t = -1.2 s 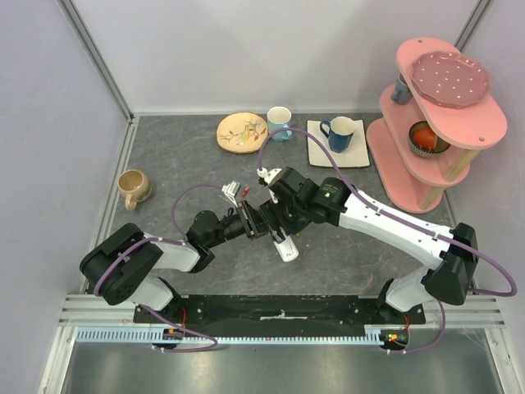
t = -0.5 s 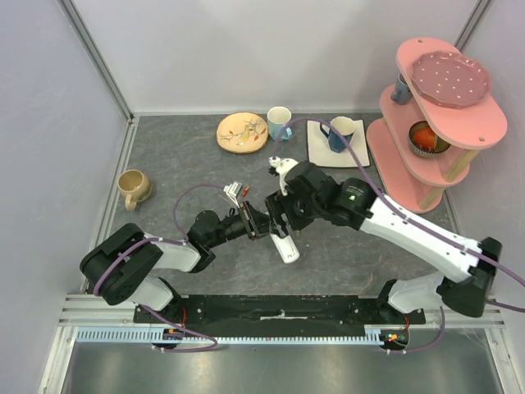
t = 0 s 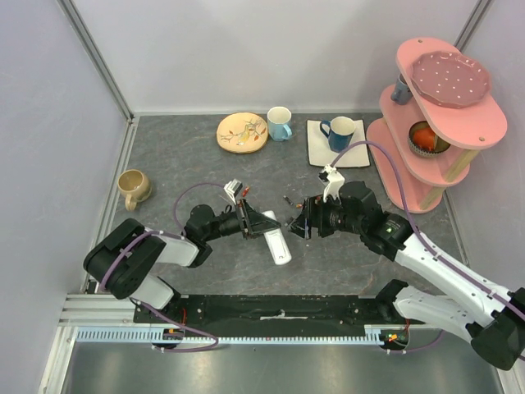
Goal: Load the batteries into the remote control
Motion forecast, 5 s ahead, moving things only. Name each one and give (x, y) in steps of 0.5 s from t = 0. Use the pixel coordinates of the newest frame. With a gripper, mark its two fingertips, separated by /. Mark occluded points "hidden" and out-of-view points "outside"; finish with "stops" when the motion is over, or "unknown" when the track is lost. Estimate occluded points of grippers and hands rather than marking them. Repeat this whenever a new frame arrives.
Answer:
robot's right gripper: (288, 229)/(305, 223) (278, 236)/(289, 230) (278, 246)/(289, 239) (277, 249)/(287, 242) (278, 250)/(288, 244) (278, 250)/(287, 244) (278, 248)/(286, 243) (275, 247)/(283, 242) (274, 243)/(277, 241) (272, 243)/(277, 241) (271, 241)/(273, 241)

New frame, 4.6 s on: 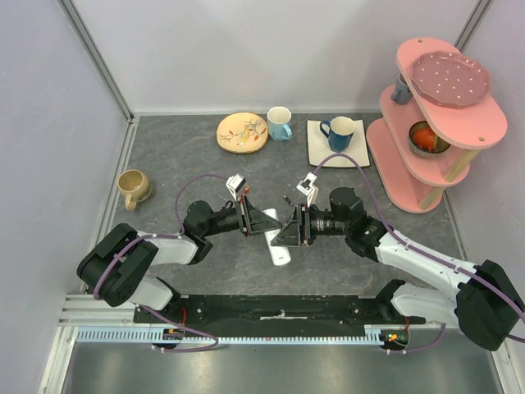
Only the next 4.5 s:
white remote control: (276, 237) (276, 236) (280, 240) (297, 220) (332, 209) (349, 207) stops
robot's left gripper: (282, 225)/(282, 224) (282, 225)/(282, 224) (286, 225)/(286, 222) (272, 204)/(272, 198) (243, 213)/(252, 207) (237, 228)/(246, 222) (237, 230)/(246, 226) (238, 231)/(247, 226) (232, 234)/(245, 228) (212, 223)/(232, 214)
robot's right gripper: (272, 243)/(277, 240) (271, 241)/(273, 241) (276, 244)/(278, 243) (285, 235)/(289, 233) (336, 204)/(342, 203) (352, 209)/(357, 207) (354, 206)/(359, 204) (344, 208)/(356, 203) (330, 197)/(348, 195) (328, 218)/(347, 215)

